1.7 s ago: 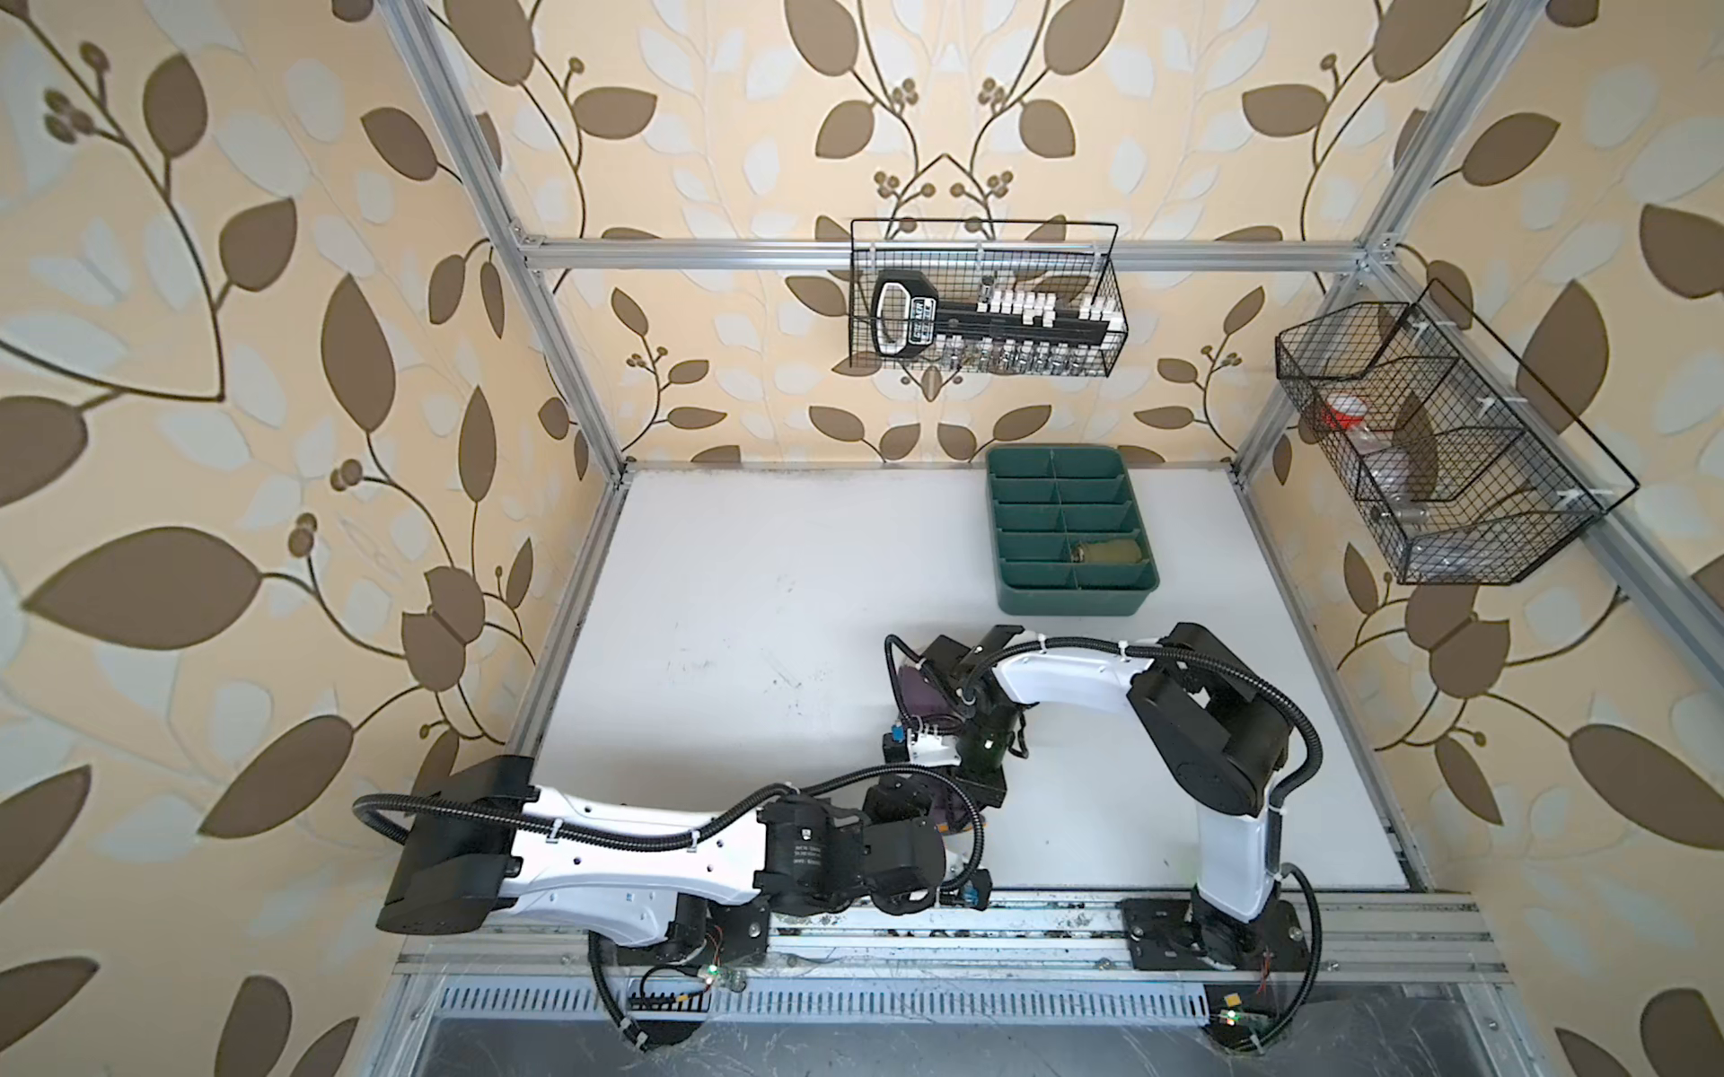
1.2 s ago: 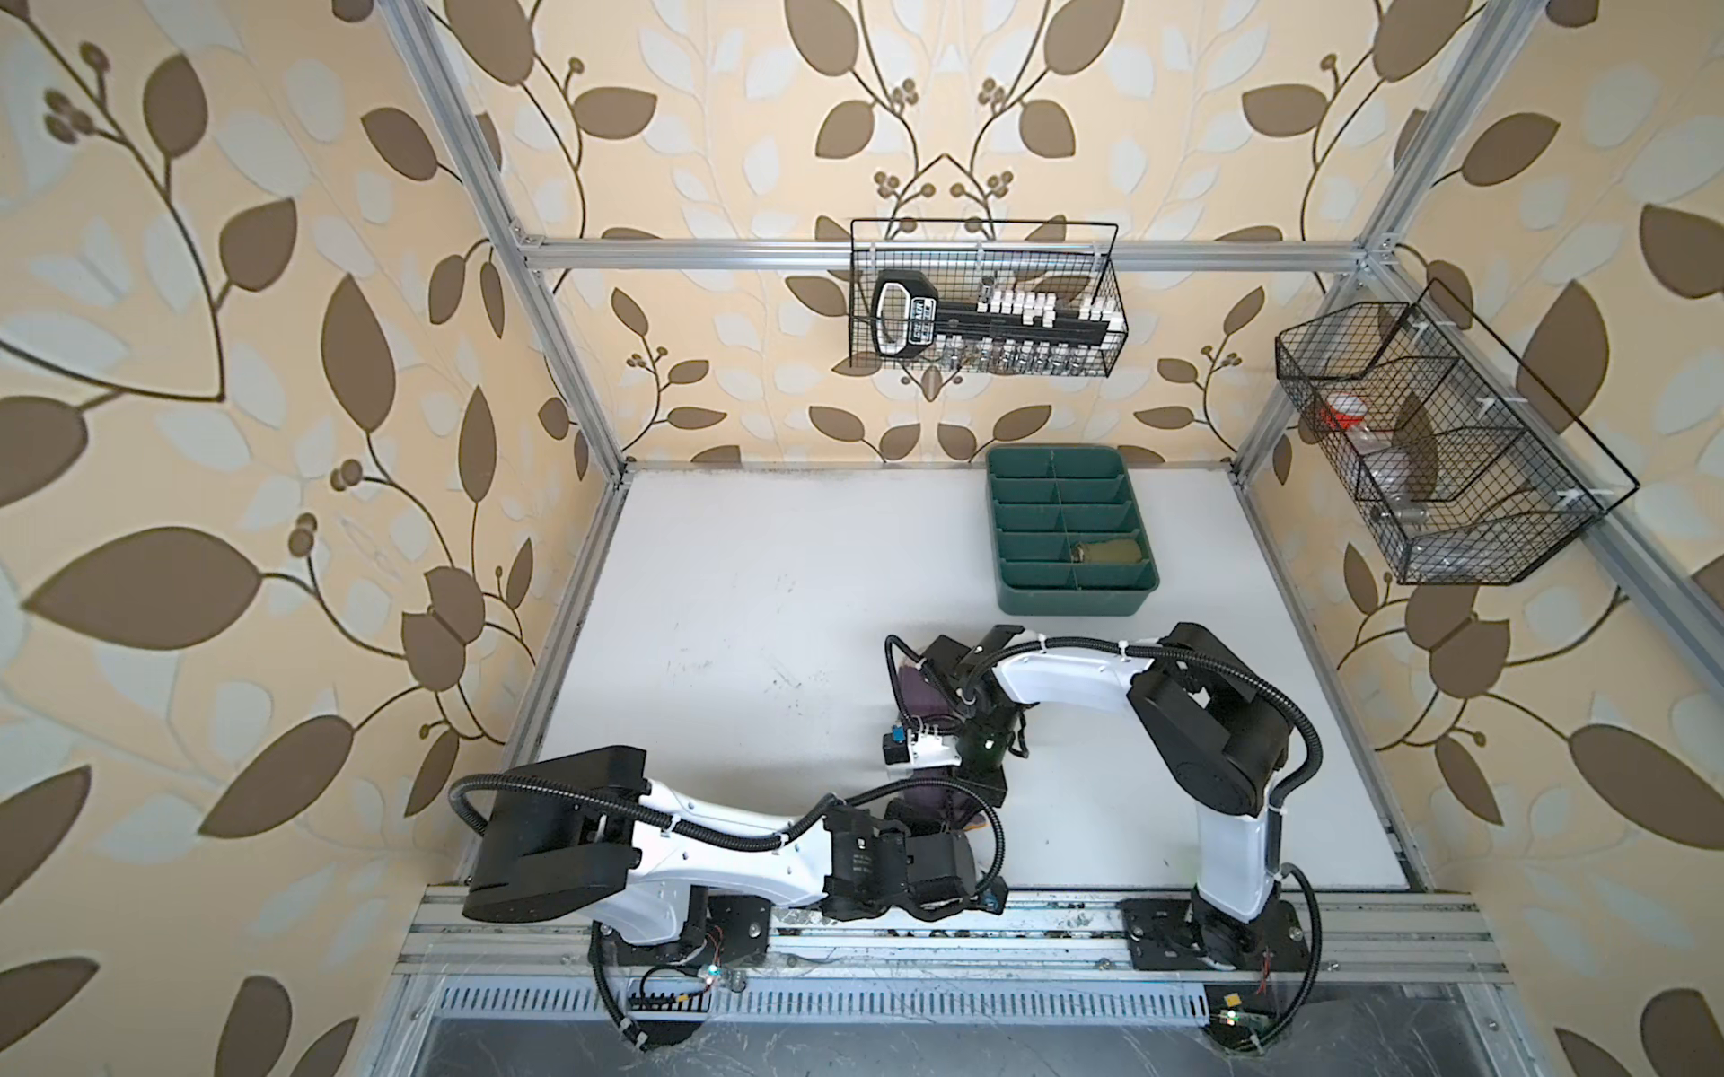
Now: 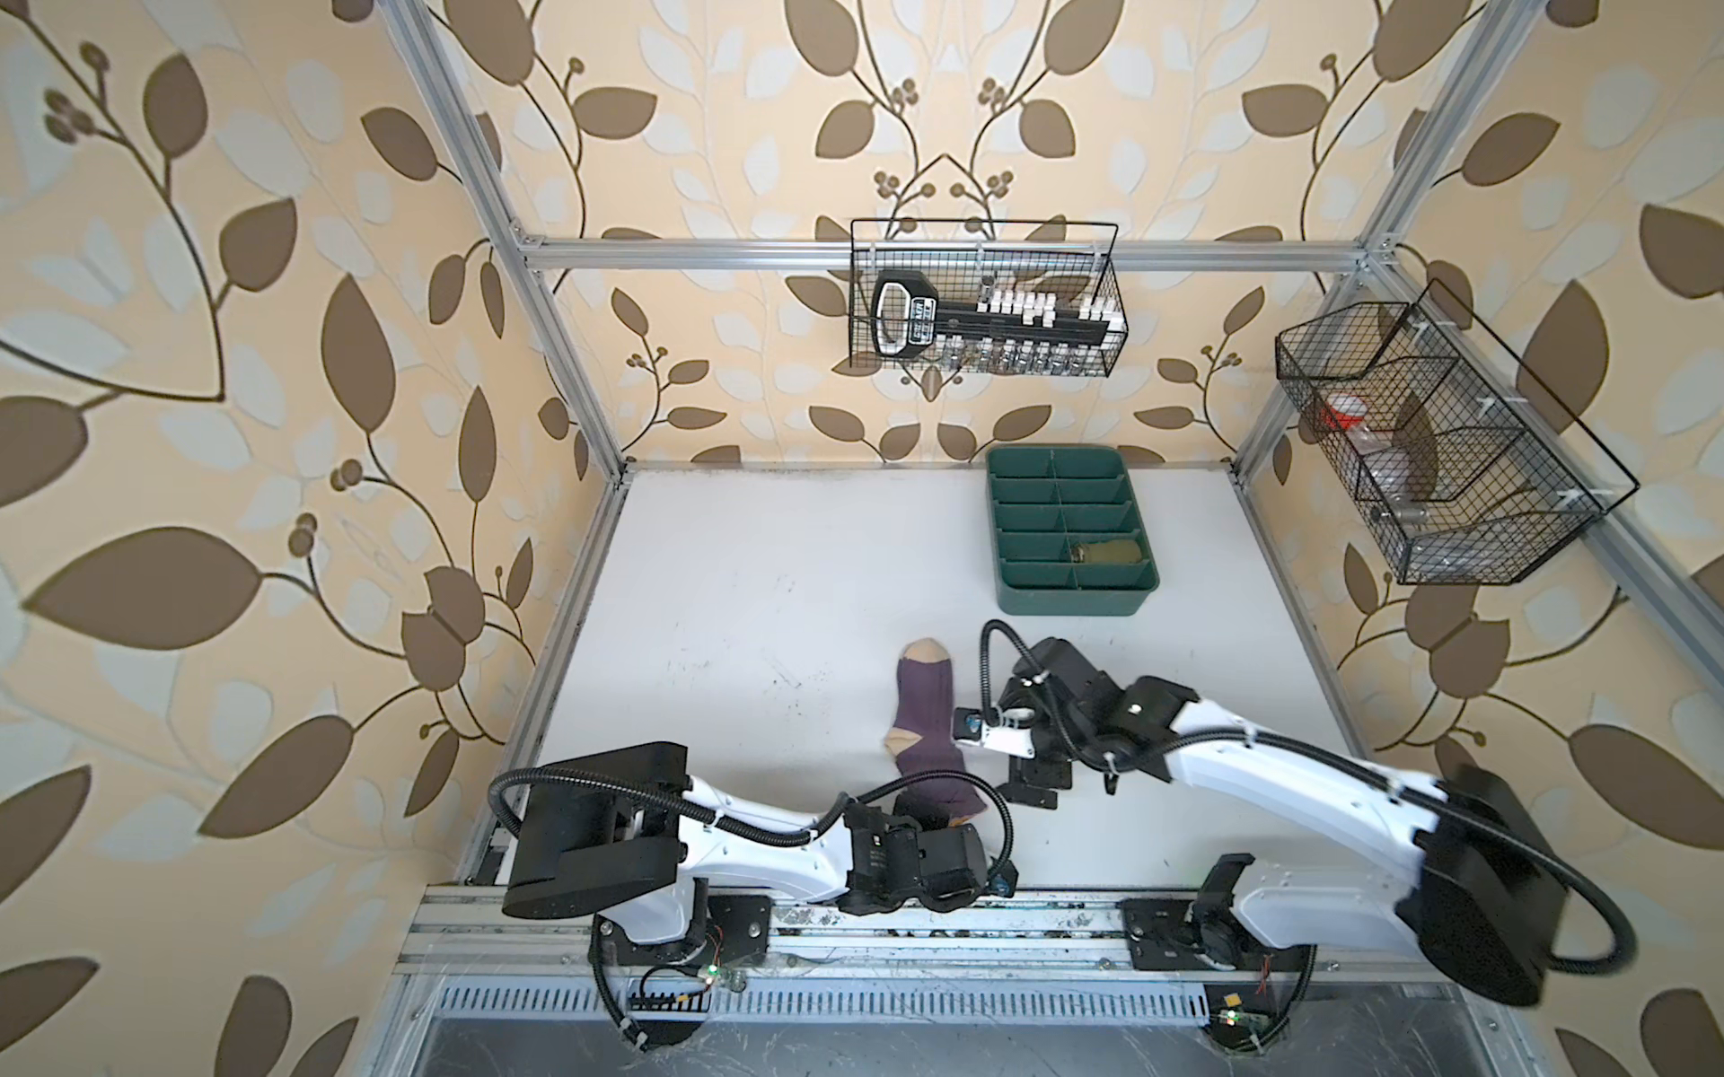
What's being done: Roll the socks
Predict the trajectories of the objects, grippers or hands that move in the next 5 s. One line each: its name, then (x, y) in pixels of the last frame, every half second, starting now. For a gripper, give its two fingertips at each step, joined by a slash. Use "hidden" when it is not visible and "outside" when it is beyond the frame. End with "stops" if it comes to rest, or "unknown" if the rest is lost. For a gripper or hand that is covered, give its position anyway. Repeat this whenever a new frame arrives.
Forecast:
robot's left gripper: (936, 820)/(935, 824) (929, 834)/(928, 839) (937, 843)/(937, 848) (938, 840)/(938, 844) (938, 835)/(938, 839) (938, 829)/(938, 833) (939, 781)/(941, 829) (823, 574)/(877, 637) (826, 608)/(857, 683) (920, 760)/(902, 822) (908, 773)/(902, 822)
robot's right gripper: (999, 786)/(1002, 709) (1069, 685)/(1129, 622) (1057, 793)/(1067, 724) (1000, 890)/(988, 843) (962, 861)/(956, 815) (951, 830)/(949, 798) (951, 833)/(950, 826) (951, 835)/(949, 829) (941, 827)/(940, 821) (937, 816)/(937, 812) (938, 804)/(938, 799)

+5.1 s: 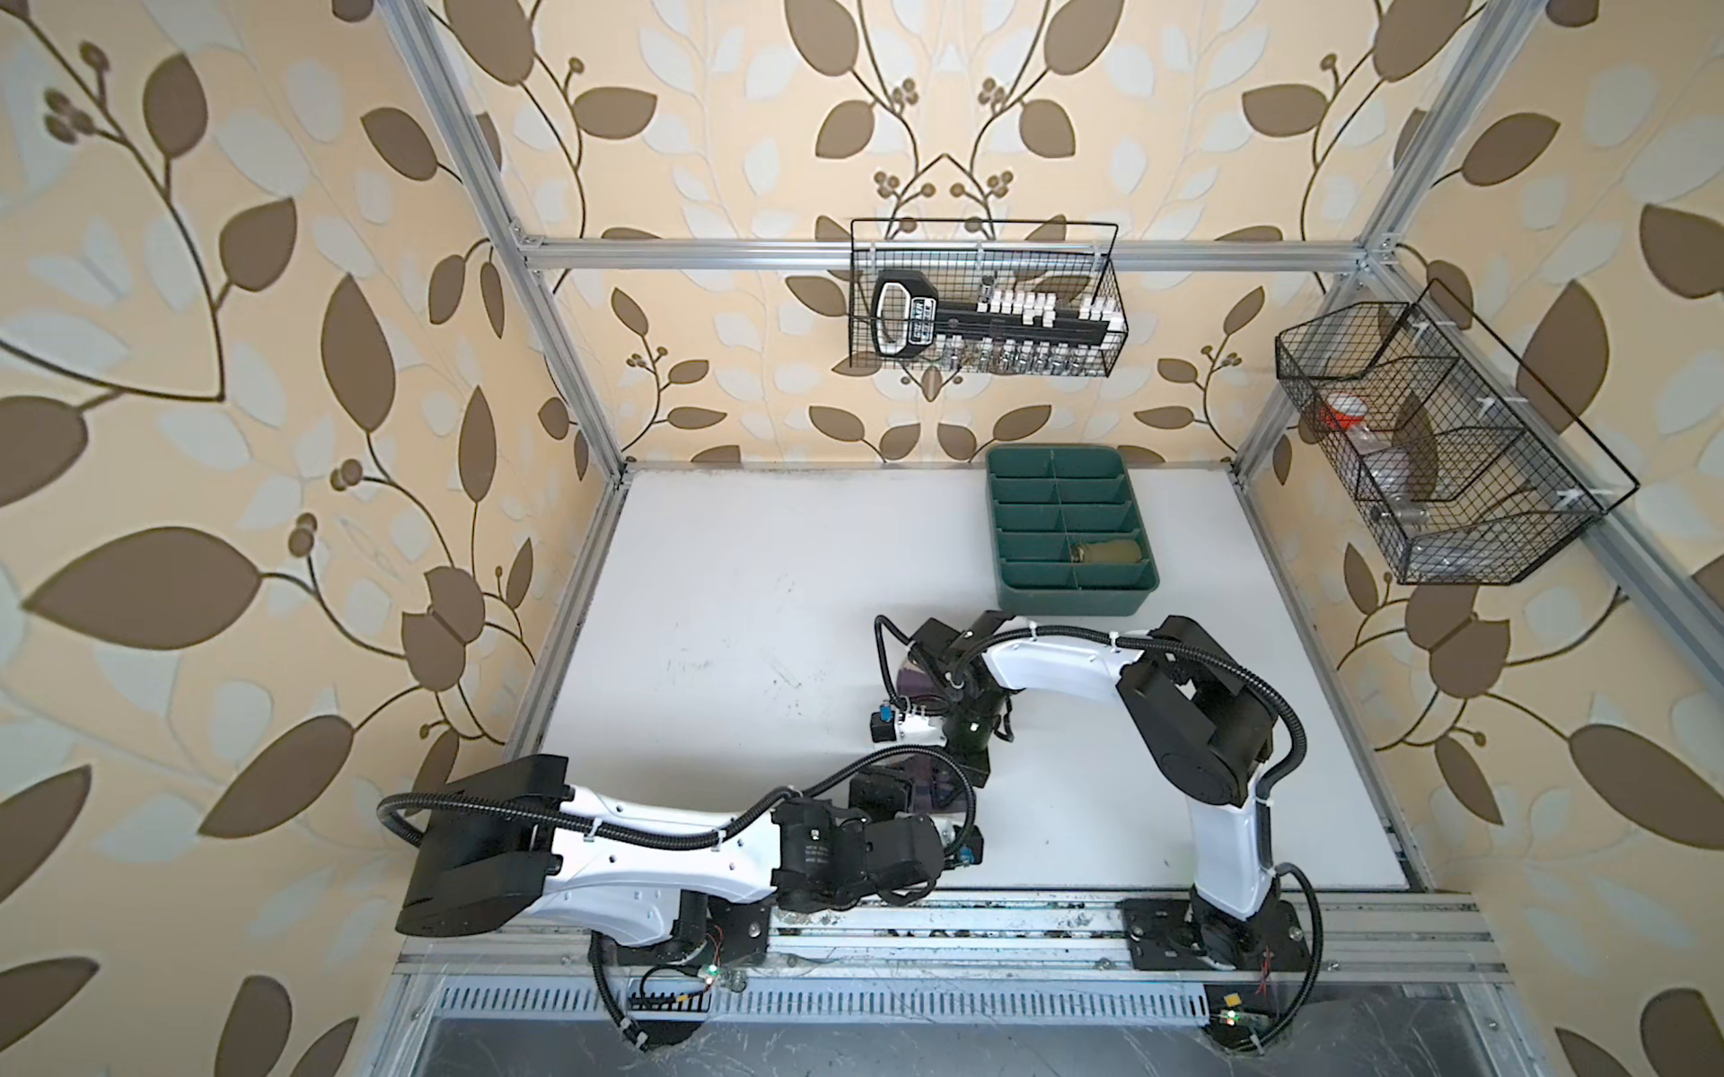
purple sock with beige toe: (927, 735) (927, 735) (932, 727) (932, 727) (943, 732) (951, 738) (958, 756) (968, 777) stops
robot's left gripper: (905, 766)/(902, 812) (921, 798)/(917, 826) (925, 765)/(923, 800) (922, 783)/(922, 787) (928, 790)/(927, 796) (943, 809)/(942, 814) (969, 827)/(971, 833) (977, 835)/(980, 839) stops
robot's right gripper: (938, 803)/(938, 799) (938, 803)/(938, 799) (943, 800)/(943, 795) (943, 801)/(943, 797) (949, 770)/(951, 738) (1064, 625)/(1112, 580) (1095, 693)/(1133, 632) (1087, 812)/(1085, 757) (1037, 881)/(1024, 841) (1017, 843)/(1007, 804) (998, 830)/(996, 823)

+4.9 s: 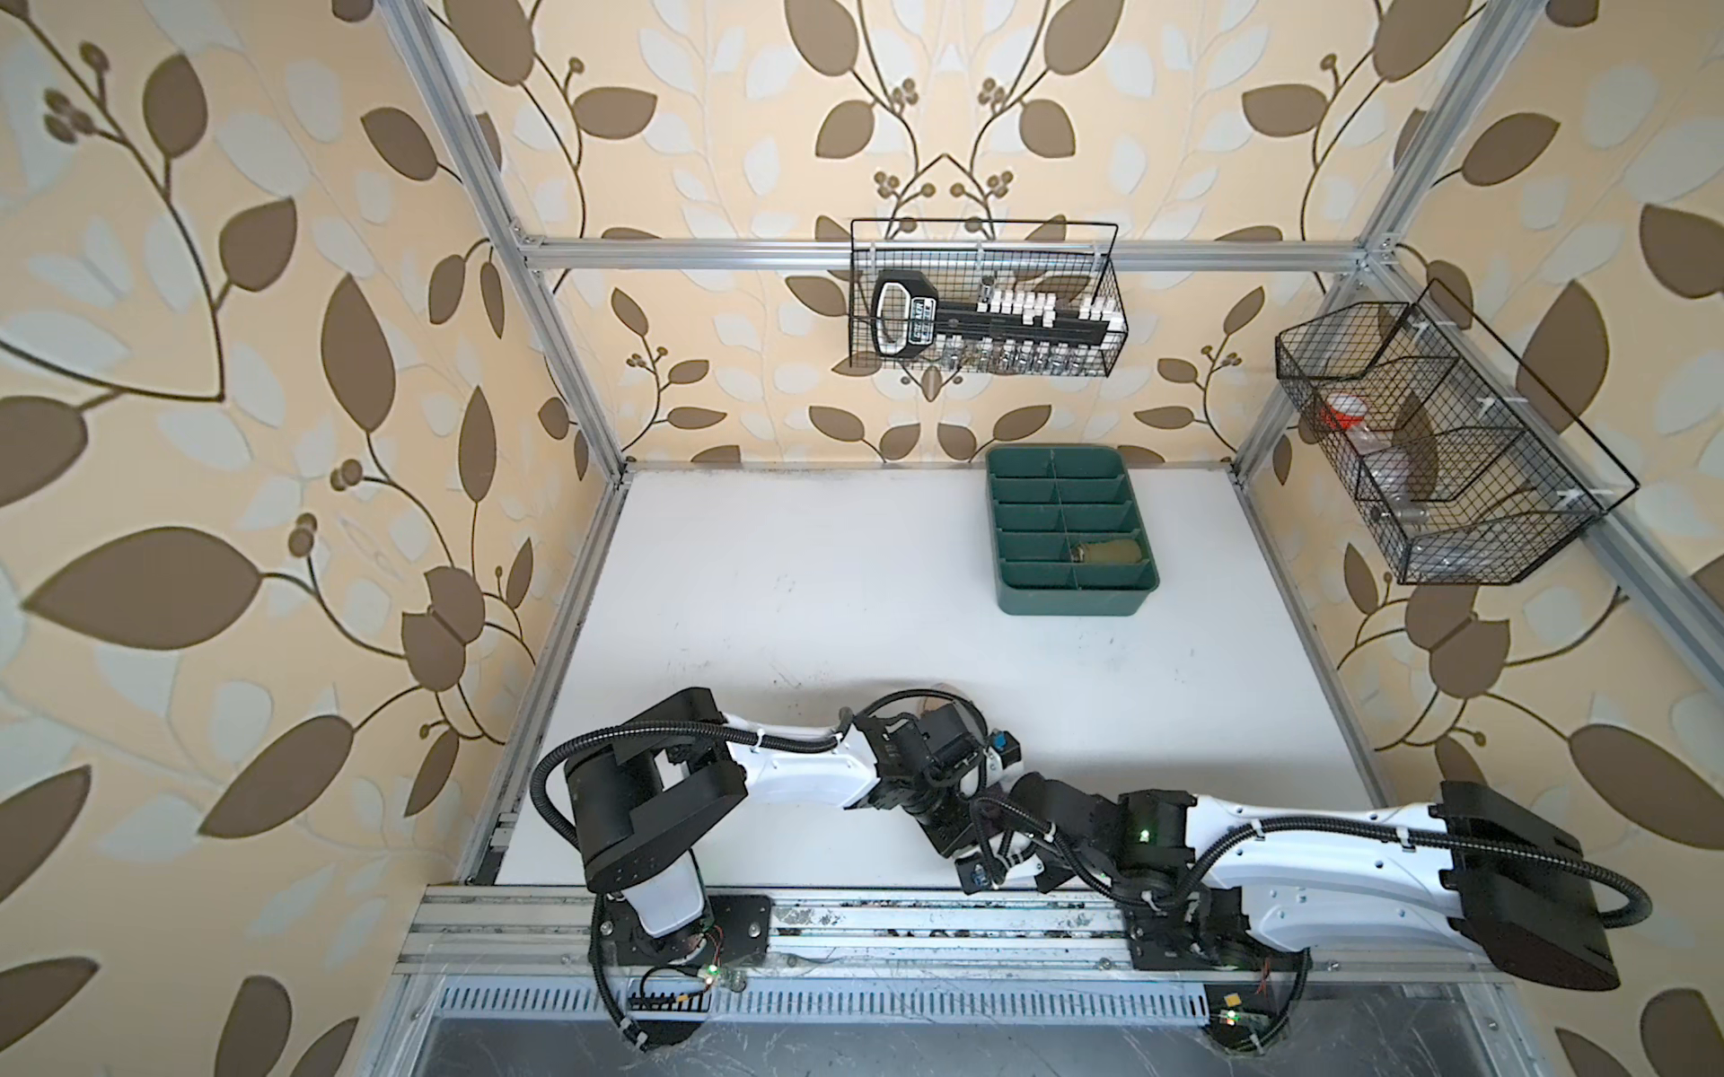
purple sock with beige toe: (962, 778) (952, 769) (942, 760) (933, 751) (931, 746) (932, 742) (935, 743) (941, 747) (948, 767) (954, 776) (956, 786)
robot's left gripper: (981, 840)/(984, 844) (934, 748)/(978, 811) (820, 600)/(876, 681) (898, 712)/(881, 791) (915, 770)/(903, 840) (908, 778)/(904, 824) (911, 797)/(910, 807) (923, 808)/(923, 818) (944, 811)/(946, 821) (953, 830)/(958, 837) (962, 835)/(968, 843)
robot's right gripper: (1000, 830)/(998, 823) (989, 831)/(988, 825) (951, 830)/(950, 825) (934, 814)/(934, 809) (933, 803)/(933, 800) (934, 800)/(934, 797) (935, 806)/(936, 784) (998, 667)/(1038, 604) (1085, 695)/(1141, 624) (1069, 831)/(1065, 772) (1009, 853)/(1000, 811)

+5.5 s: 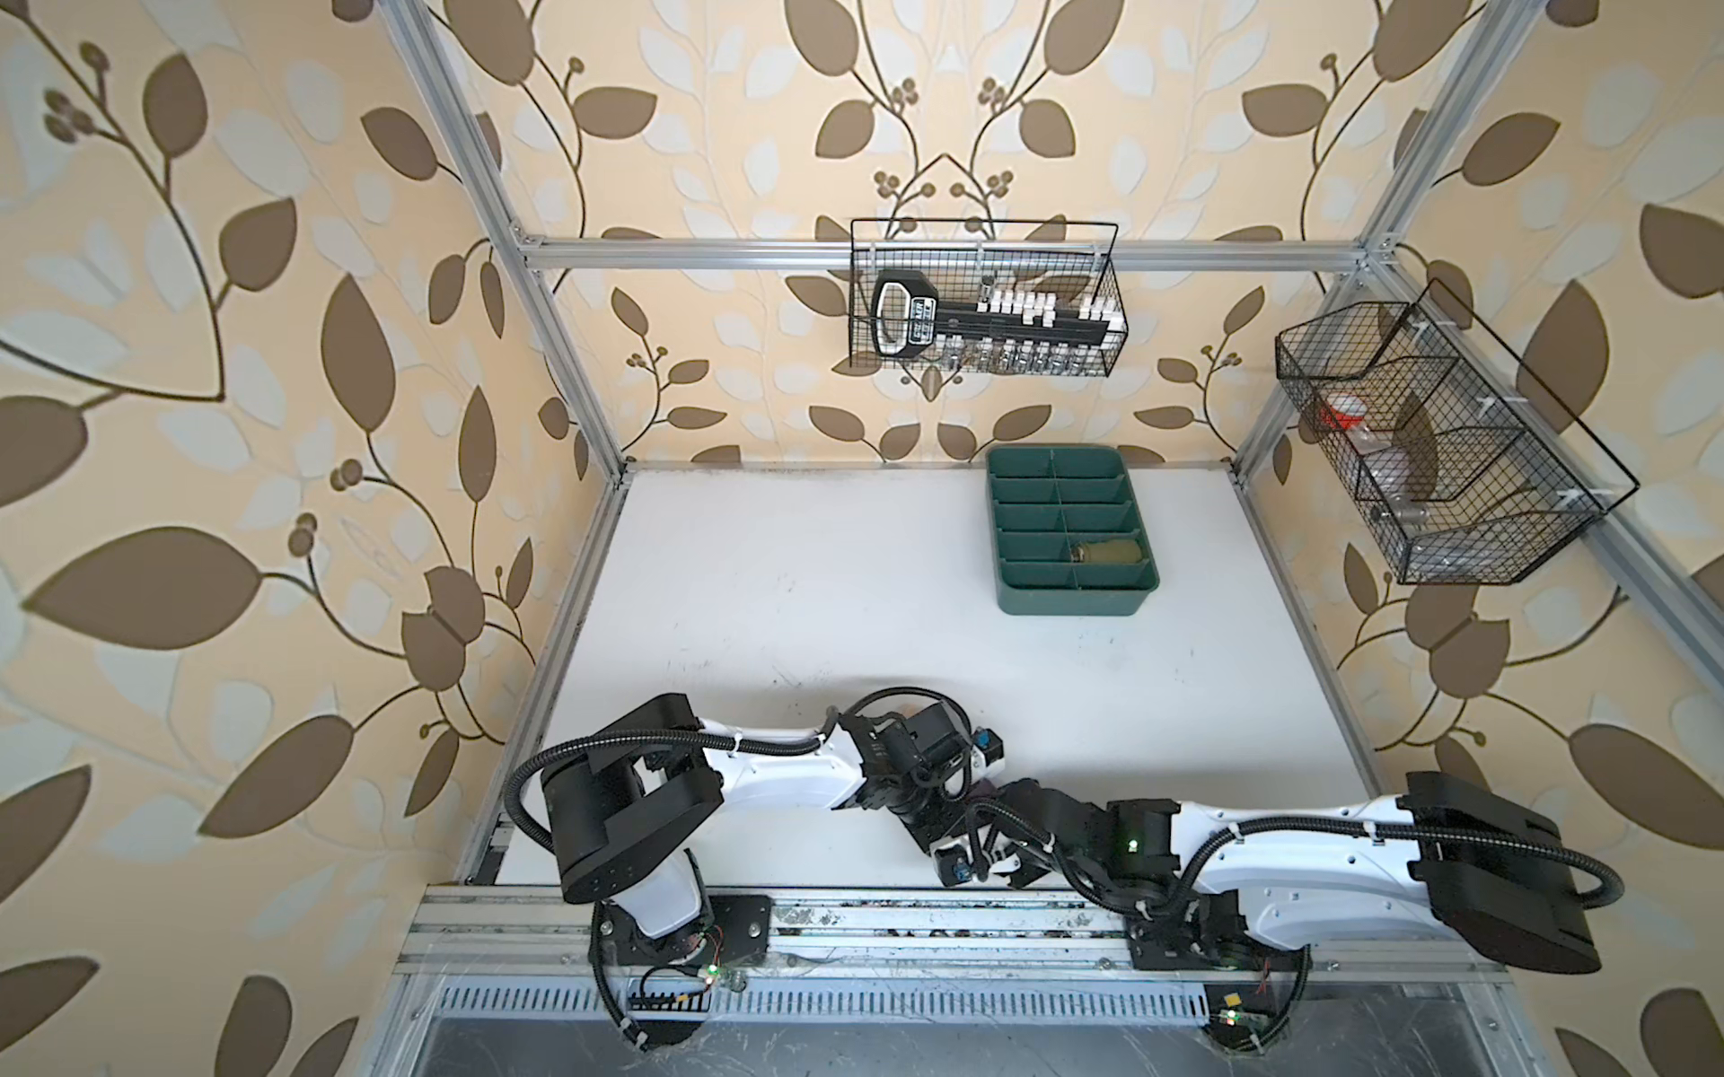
purple sock with beige toe: (954, 784) (951, 784) (951, 784) (951, 784) (952, 788) (954, 792) (947, 789) (941, 787) (919, 770) stops
robot's left gripper: (959, 835)/(965, 842) (949, 829)/(955, 838) (947, 827)/(953, 836) (945, 824)/(951, 833) (945, 834)/(951, 844) (945, 839)/(951, 848) (945, 840)/(950, 849) (919, 788)/(950, 851) (824, 582)/(884, 643) (855, 651)/(863, 741) (898, 784)/(870, 854)
robot's right gripper: (974, 831)/(968, 800) (968, 836)/(960, 800) (974, 828)/(965, 788) (972, 829)/(963, 795) (998, 815)/(987, 782) (997, 843)/(984, 807) (979, 836)/(970, 807) (972, 833)/(970, 827) (952, 825)/(950, 817) (934, 826)/(934, 820) (934, 825)/(934, 819)

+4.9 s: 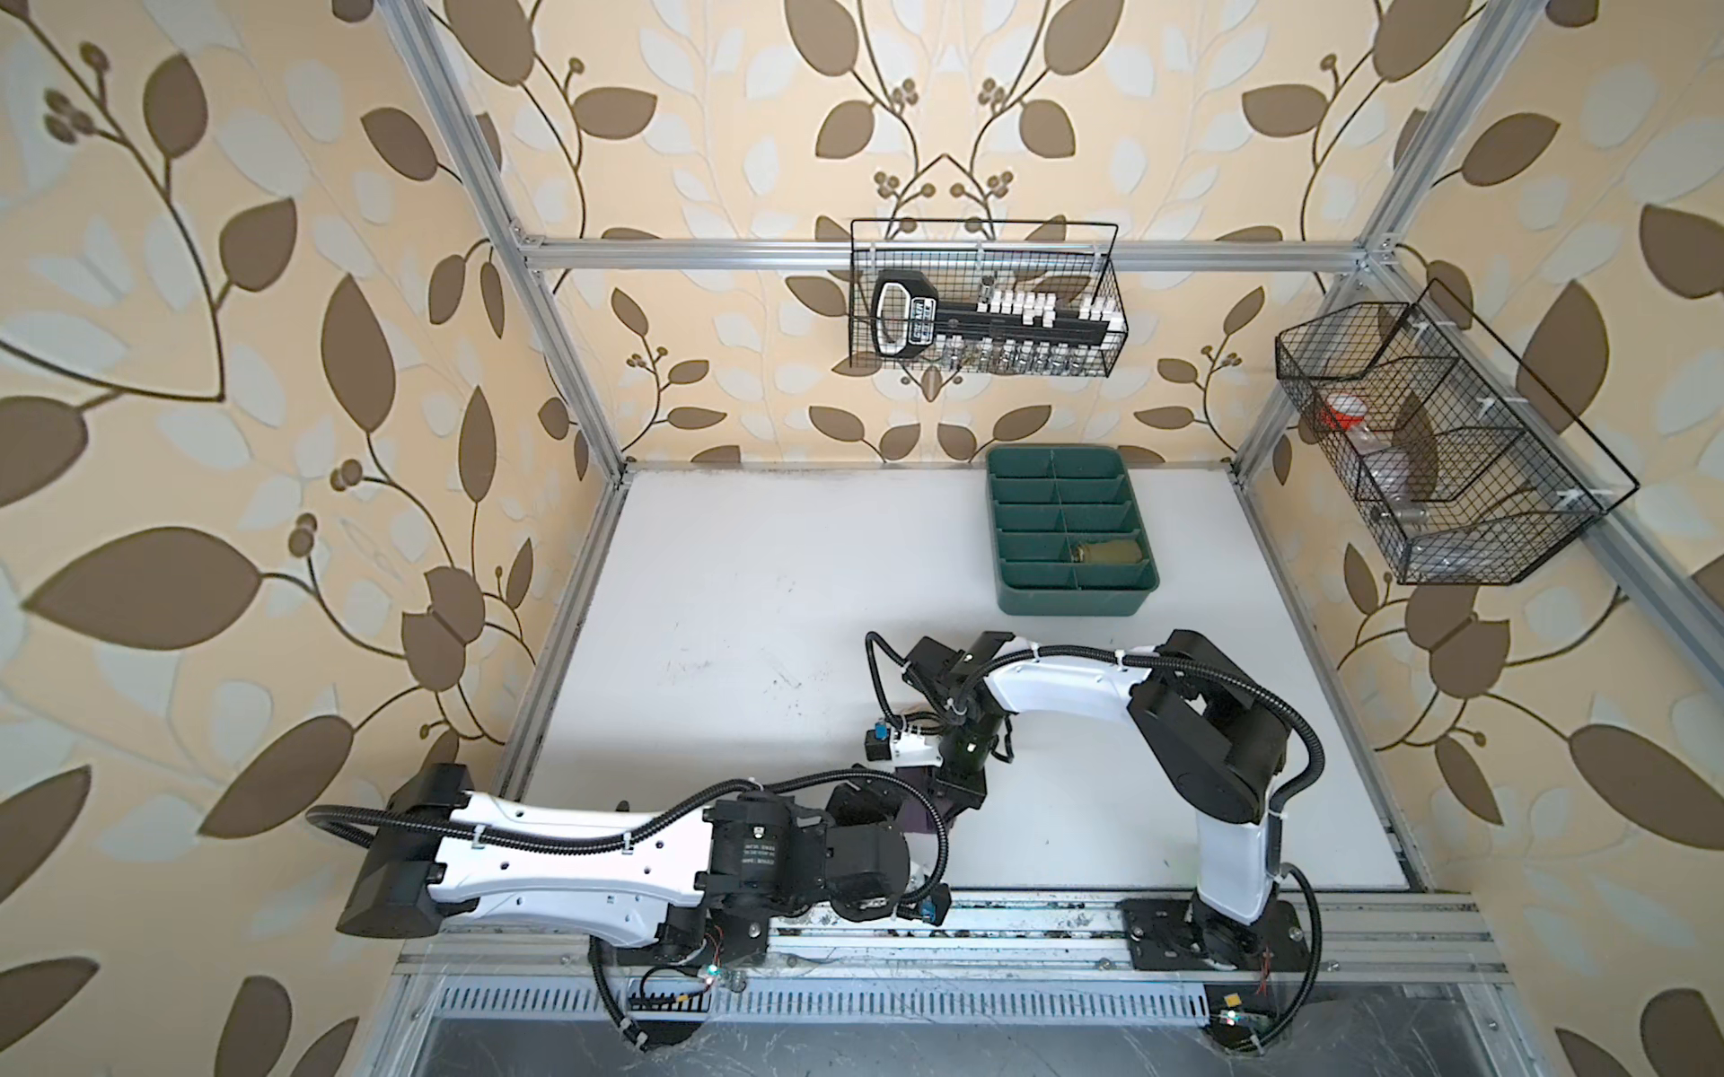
purple sock with beige toe: (921, 773) (924, 770) (924, 770) (940, 767) (950, 769) (970, 778) (975, 784) (975, 784) (974, 784) (967, 781) (957, 781)
robot's left gripper: (896, 783)/(865, 852) (903, 786)/(891, 843) (905, 797)/(903, 817) (916, 808)/(915, 821) (927, 817)/(926, 830) (956, 805)/(961, 816) (968, 814)/(979, 822) (976, 819)/(987, 827) (975, 819)/(987, 826) (972, 816)/(987, 826) (924, 734)/(972, 771)
robot's right gripper: (934, 825)/(934, 820) (935, 825)/(935, 820) (937, 826)/(937, 821) (968, 828)/(968, 795) (1037, 693)/(1059, 658) (1111, 686)/(1159, 634) (1045, 856)/(1031, 793) (1014, 826)/(1005, 773) (1004, 815)/(995, 776) (999, 807)/(995, 788) (985, 805)/(982, 788)

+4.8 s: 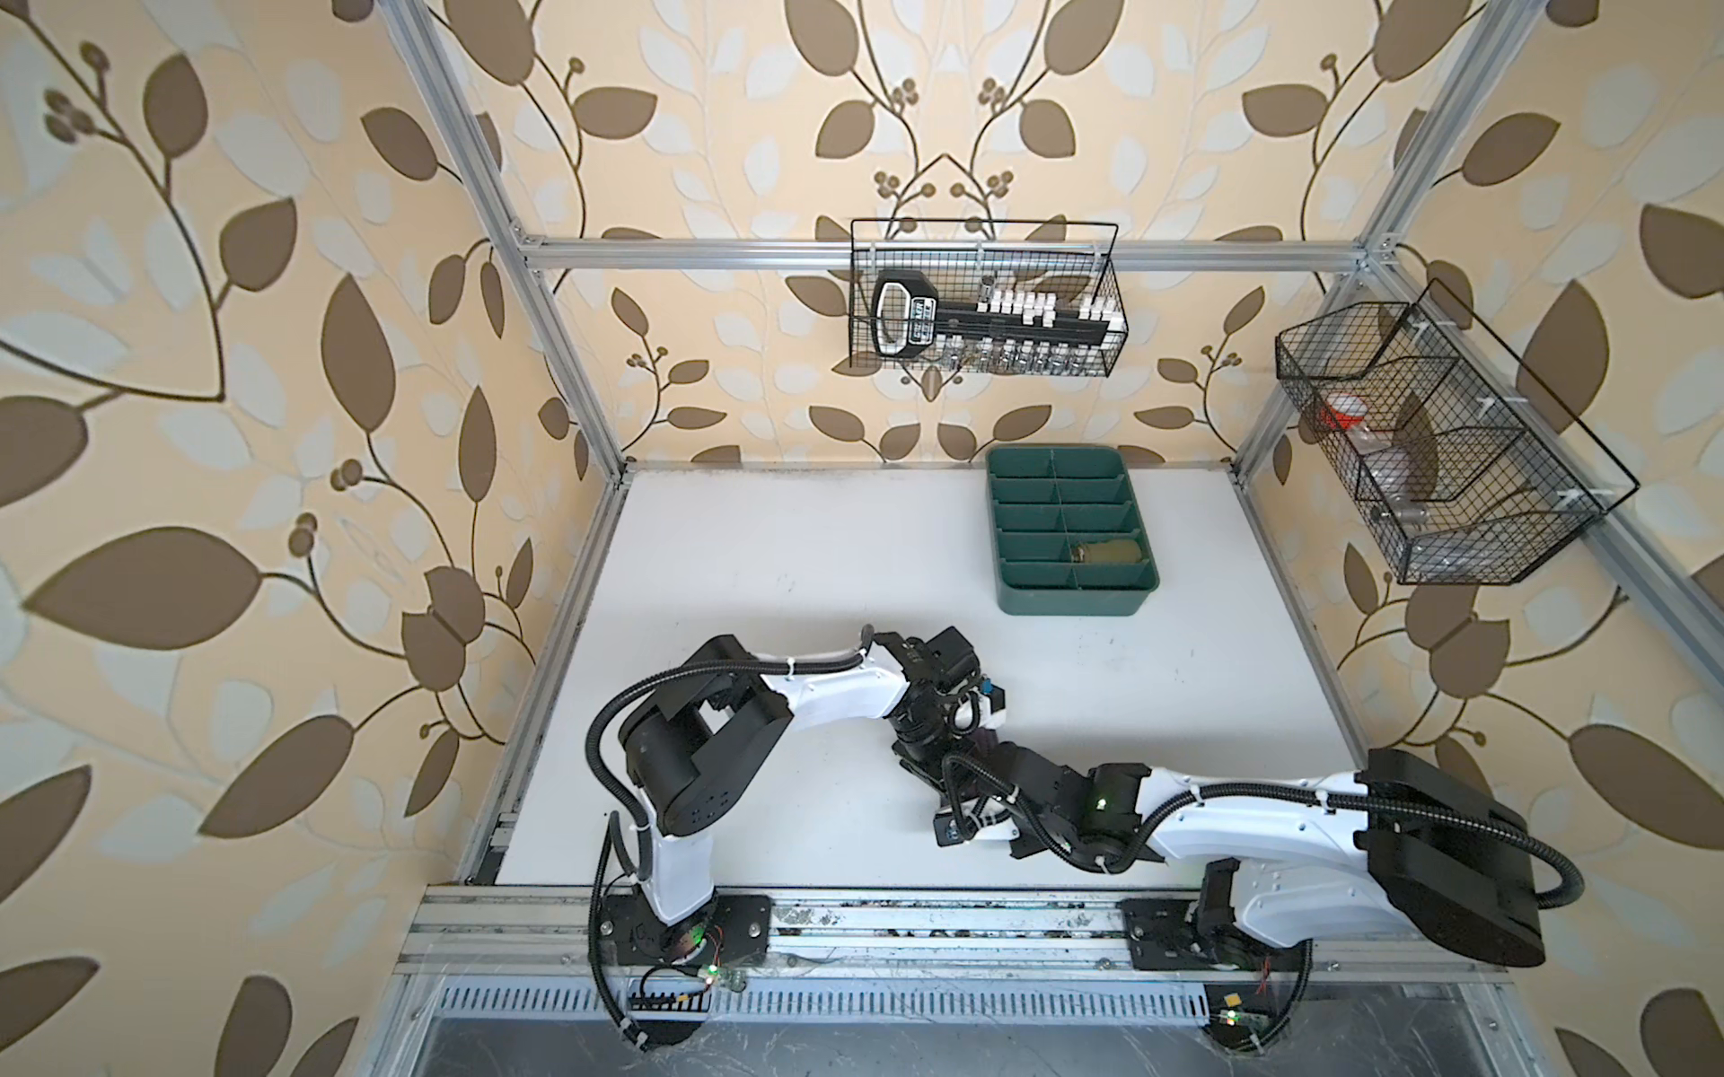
purple sock with beige toe: (962, 778) (949, 784) (937, 790) (940, 781) (943, 775) (943, 775) (952, 775) (962, 775) (981, 790) (991, 806) (989, 808)
robot's left gripper: (952, 789)/(980, 810) (824, 577)/(893, 617) (816, 626)/(854, 703) (902, 770)/(880, 835) (929, 788)/(913, 834) (921, 781)/(914, 803) (928, 797)/(925, 807) (942, 800)/(941, 810) (960, 803)/(963, 811) (980, 831)/(985, 837) (983, 833)/(987, 839)
robot's right gripper: (992, 805)/(988, 789) (973, 809)/(970, 793) (951, 816)/(949, 803) (950, 812)/(949, 801) (951, 812)/(949, 802) (951, 812)/(949, 802) (970, 834)/(965, 778) (1080, 656)/(1141, 602) (1097, 731)/(1134, 654) (1064, 857)/(1031, 793) (1032, 839)/(1004, 777)

